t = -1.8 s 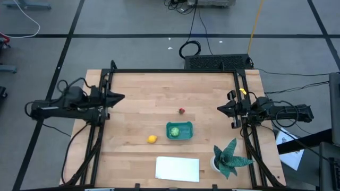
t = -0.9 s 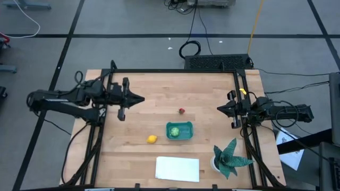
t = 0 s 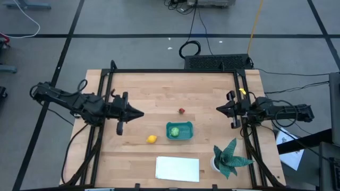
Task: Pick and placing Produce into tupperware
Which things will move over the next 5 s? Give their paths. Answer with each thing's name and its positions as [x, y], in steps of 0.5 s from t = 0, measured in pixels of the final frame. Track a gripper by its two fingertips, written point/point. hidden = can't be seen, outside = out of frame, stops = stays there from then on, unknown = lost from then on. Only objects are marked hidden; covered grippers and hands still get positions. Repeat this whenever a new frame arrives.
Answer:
robot's left gripper: [144, 113]/[144, 114] [144, 121]/[144, 122] [140, 119]/[140, 120] [144, 129]/[144, 130] [144, 125]/[144, 126] [143, 123]/[142, 132] [143, 121]/[142, 133] [146, 122]/[148, 133] [149, 122]/[152, 133] [148, 126]/[151, 136] [150, 133]/[152, 142]

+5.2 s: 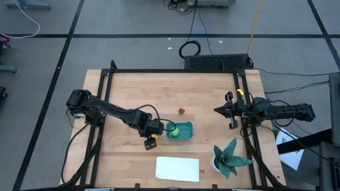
yellow lemon: [152, 138] [153, 137] [152, 137] [152, 137] [152, 137] [152, 137] [151, 136] [151, 135] [152, 135] [152, 134] [154, 128]

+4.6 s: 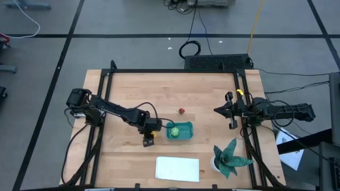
yellow lemon: [152, 134] [154, 127] [153, 118] [148, 106] [145, 99] [149, 98] [160, 101] [172, 106] [181, 113] [185, 122] [185, 126]
robot's left gripper: [152, 131]/[152, 138] [153, 126]/[153, 134] [154, 115]/[154, 122] [148, 102]/[149, 110] [141, 93]/[143, 101] [149, 94]/[150, 102] [160, 100]/[161, 107] [172, 103]/[172, 110] [182, 112]/[181, 118] [184, 123]/[183, 128] [183, 126]/[183, 132]

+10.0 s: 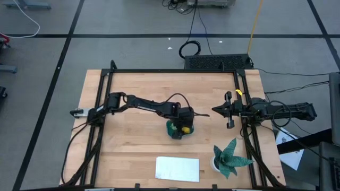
robot's left gripper: [186, 126]/[184, 135] [185, 124]/[182, 133] [186, 122]/[183, 131] [184, 125]/[184, 126] [184, 121]/[183, 124] [176, 111]/[176, 114] [169, 111]/[169, 114] [167, 118]/[168, 121] [165, 121]/[165, 124] [162, 122]/[162, 124] [161, 122]/[162, 124]

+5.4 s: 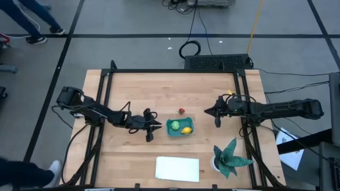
robot's right gripper: [204, 111]/[204, 111] [202, 113]/[202, 113] [200, 115]/[200, 115] [197, 119]/[197, 119] [195, 120]/[195, 120] [194, 120]/[194, 120] [191, 123]/[191, 123] [191, 124]/[191, 124] [192, 125]/[192, 125] [192, 126]/[192, 126] [192, 127]/[192, 127]

